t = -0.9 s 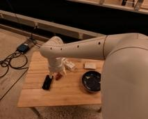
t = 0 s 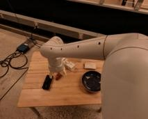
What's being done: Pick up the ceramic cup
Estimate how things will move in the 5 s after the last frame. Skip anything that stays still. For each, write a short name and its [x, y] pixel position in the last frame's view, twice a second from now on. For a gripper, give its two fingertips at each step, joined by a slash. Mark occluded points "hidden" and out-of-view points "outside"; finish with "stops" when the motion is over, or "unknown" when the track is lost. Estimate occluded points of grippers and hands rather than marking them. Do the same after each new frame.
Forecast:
robot's right gripper: [52, 78]/[66, 77] [52, 78]/[66, 77] [52, 78]/[66, 77] [52, 78]/[66, 77] [52, 78]/[66, 76] [57, 71]/[71, 69] [62, 64]/[74, 61] [65, 59]/[76, 56] [68, 57]/[77, 52] [70, 57]/[79, 52] [72, 58]/[80, 54]

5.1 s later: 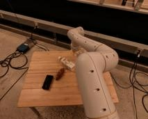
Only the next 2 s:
translucent white cup: [80, 55] [80, 54] [80, 53] [79, 52] [78, 51]
robot's right gripper: [72, 58]/[80, 54] [75, 57]/[77, 56] [75, 54]/[76, 53] [73, 52]/[74, 52] [73, 52]/[73, 52]

